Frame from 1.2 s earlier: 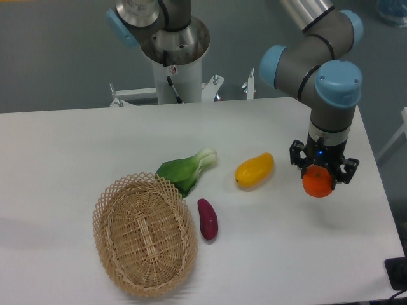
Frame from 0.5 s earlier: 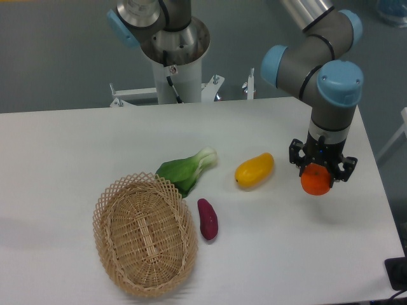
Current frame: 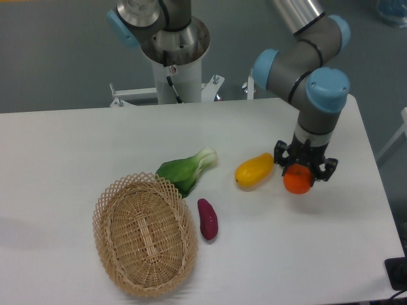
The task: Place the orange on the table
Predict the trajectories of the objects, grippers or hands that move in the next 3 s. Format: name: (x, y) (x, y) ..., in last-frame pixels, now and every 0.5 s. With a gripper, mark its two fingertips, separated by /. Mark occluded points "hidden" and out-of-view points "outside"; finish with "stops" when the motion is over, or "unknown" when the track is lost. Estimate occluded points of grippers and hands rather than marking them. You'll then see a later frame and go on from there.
orange: (298, 179) (276, 200) (271, 216) (273, 222) stops
gripper: (307, 181)/(290, 175) (283, 202)/(266, 197) (282, 216)/(260, 212) (293, 220)/(257, 214) (313, 214)/(276, 210) (339, 194)/(301, 184) (339, 186)/(302, 175)

